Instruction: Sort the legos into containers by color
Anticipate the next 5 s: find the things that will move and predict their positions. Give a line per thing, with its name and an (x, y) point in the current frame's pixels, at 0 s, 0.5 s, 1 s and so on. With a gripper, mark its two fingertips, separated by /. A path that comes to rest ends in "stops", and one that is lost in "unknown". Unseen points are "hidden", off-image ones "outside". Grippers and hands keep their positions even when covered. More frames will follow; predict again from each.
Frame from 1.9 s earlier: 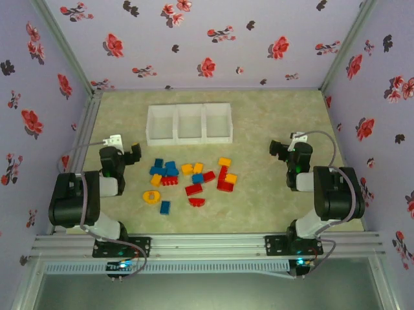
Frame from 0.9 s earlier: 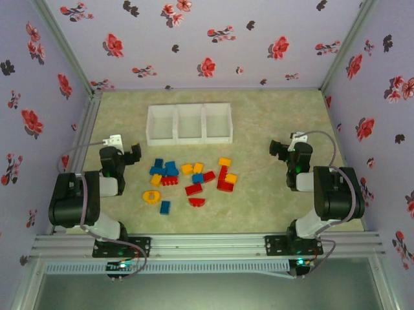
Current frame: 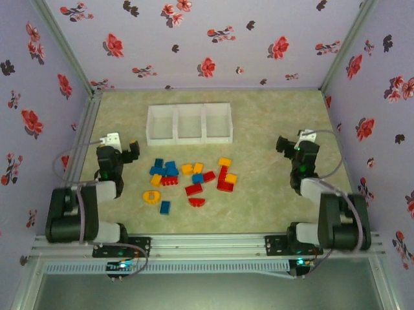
robot's left gripper: (109, 144)/(132, 141) (91, 109)/(118, 102) (128, 127)/(152, 122) (139, 135)/(163, 131) (139, 137)/(163, 134) (141, 135)/(165, 133) (143, 134)/(167, 132) (144, 134)/(168, 133) stops
robot's right gripper: (285, 137)/(307, 142) (277, 109)/(301, 114) (225, 152)/(244, 152) (221, 160)/(238, 162) (217, 159)/(231, 162) (218, 158)/(231, 160) (218, 158)/(231, 160) (219, 162)/(233, 164) (219, 162)/(234, 163) (219, 162)/(233, 159) (221, 161)/(230, 159)

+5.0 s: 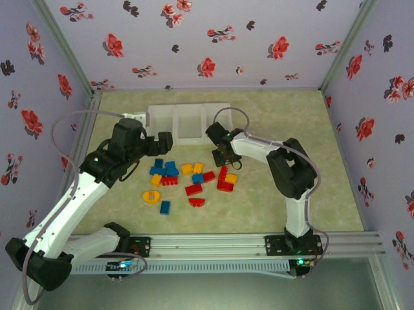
yellow lego brick: (226, 160) hidden (220, 124) hidden hidden hidden (220, 121) stops
small blue lego brick: (158, 163) (158, 163) (158, 163) hidden hidden hidden (158, 163) (158, 162) hidden (164, 126) (167, 120)
robot's left gripper: (142, 137)/(167, 135) (142, 137)/(167, 135) (138, 140)/(164, 137) (137, 167)/(161, 163) (148, 165)/(165, 164) (153, 161)/(165, 160) (153, 163)/(165, 162) (155, 162)/(161, 161) (154, 132)/(160, 131) (159, 120)/(167, 120) (151, 122)/(163, 121)
robot's right gripper: (221, 161)/(230, 158) (218, 118)/(227, 116) (212, 117)/(227, 115) (218, 122)/(232, 122) (221, 131)/(233, 131) (227, 131)/(239, 131) (227, 132)/(239, 131) (228, 132)/(239, 132) (229, 132)/(240, 132) (224, 139)/(236, 138) (220, 143)/(231, 142)

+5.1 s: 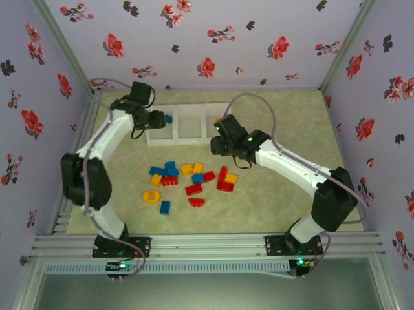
yellow lego brick: (198, 168) hidden (198, 168) (198, 168) (203, 169) (214, 142) (219, 122) (215, 129) (218, 125) hidden (218, 125)
robot's left gripper: (148, 124)/(161, 122) (143, 138)/(157, 136) (141, 140)/(155, 138) (141, 140)/(155, 139) (140, 141)/(154, 139) (142, 142)/(155, 140) (141, 145)/(154, 142) (144, 150)/(160, 146) (155, 176)/(172, 170) (174, 170)/(192, 164) (182, 168)/(200, 164)
robot's right gripper: (216, 146)/(227, 145) (200, 168)/(213, 168) (194, 166)/(207, 167) (194, 166)/(204, 167) (200, 165)/(206, 166) (214, 137)/(220, 137) (216, 110)/(224, 111) (216, 116)/(231, 117) (220, 123)/(236, 124) (219, 132)/(235, 132) (225, 129)/(242, 130)

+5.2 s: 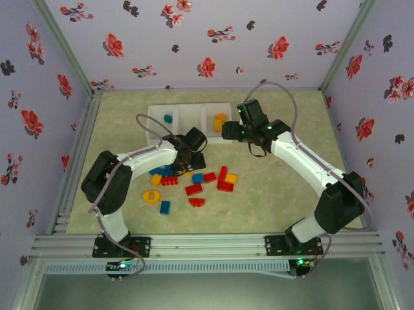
yellow lego brick: (187, 169) (187, 169) (188, 168) (188, 166) hidden hidden (214, 130) stops
robot's left gripper: (182, 170)/(199, 165) (183, 172)/(197, 169) (182, 170)/(194, 168) (184, 164)/(193, 163) (205, 119)/(214, 119) (207, 114)/(221, 116) (191, 110)/(207, 111) (176, 132)/(192, 132) (174, 132)/(190, 133) (173, 132)/(189, 132) (170, 135)/(186, 136)
robot's right gripper: (227, 131)/(244, 132) (228, 132)/(245, 133) (229, 132)/(246, 133) (232, 132)/(248, 134) (239, 140)/(256, 142) (243, 147)/(259, 149) (229, 162)/(244, 164) (216, 164)/(229, 166) (216, 169)/(229, 169) (217, 170)/(228, 170) (218, 169)/(224, 169)

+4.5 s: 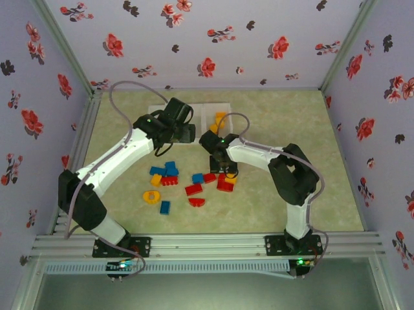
long red lego brick: (223, 174) (221, 173) (215, 162) (205, 143) (194, 125) (190, 121) stops
robot's left gripper: (173, 132)/(189, 132) (170, 135)/(186, 136) (165, 135)/(182, 135) (159, 135)/(175, 135) (154, 140)/(171, 140) (149, 157)/(167, 155) (170, 172)/(187, 170) (190, 178)/(206, 177) (192, 178)/(206, 178) (189, 178)/(202, 178) (187, 177)/(203, 177)
robot's right gripper: (217, 170)/(228, 170) (218, 169)/(224, 169) (214, 157)/(218, 156) (198, 123)/(203, 122) (188, 115)/(202, 115) (197, 121)/(212, 120) (208, 141)/(223, 140) (219, 140)/(236, 141) (223, 141)/(240, 142) stops

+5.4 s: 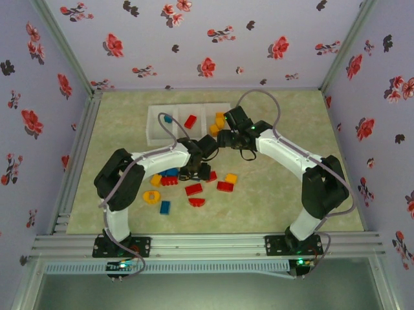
square blue lego brick: (195, 175) (194, 173) hidden hidden (158, 126) hidden hidden hidden hidden (164, 124) (164, 124)
short red lego brick: (210, 176) (217, 174) stops
yellow lego brick: (231, 178) (231, 178) (231, 178) (231, 178) (231, 178) (231, 178) (231, 178) hidden hidden hidden (217, 120)
robot's left gripper: (188, 176)/(203, 177) (189, 177)/(200, 177) (186, 162)/(196, 162) (162, 121)/(171, 120) (159, 122)/(173, 120) (156, 133)/(171, 132) (160, 140)/(176, 139) (160, 141)/(176, 140) (157, 145)/(173, 144) (154, 148)/(170, 146) (150, 157)/(166, 154)
robot's right gripper: (223, 141)/(240, 142) (224, 140)/(241, 141) (227, 142)/(244, 143) (225, 151)/(242, 152) (222, 159)/(239, 159) (229, 176)/(246, 177) (225, 176)/(240, 179) (226, 178)/(239, 181) (226, 162)/(236, 163) (225, 129)/(234, 130) (214, 112)/(227, 112)

